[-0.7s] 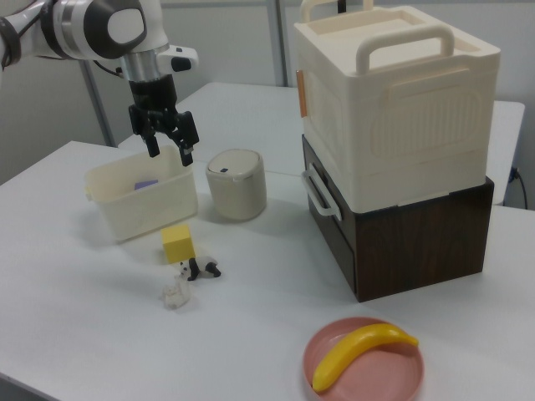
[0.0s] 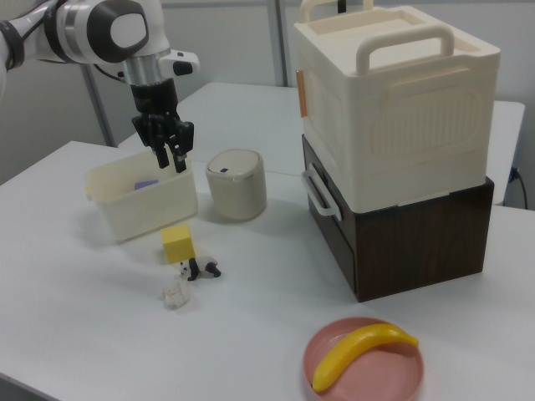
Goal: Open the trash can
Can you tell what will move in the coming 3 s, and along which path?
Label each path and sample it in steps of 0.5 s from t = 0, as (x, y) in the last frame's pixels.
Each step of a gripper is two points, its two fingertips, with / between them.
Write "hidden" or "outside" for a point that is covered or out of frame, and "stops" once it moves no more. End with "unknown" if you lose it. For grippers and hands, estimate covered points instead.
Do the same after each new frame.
black robot gripper: (164, 167)/(181, 171) (191, 160)/(202, 164) (216, 153)/(221, 157) (204, 148)/(213, 152) (192, 143)/(205, 147) (175, 145)/(195, 150) (151, 154)/(184, 162)

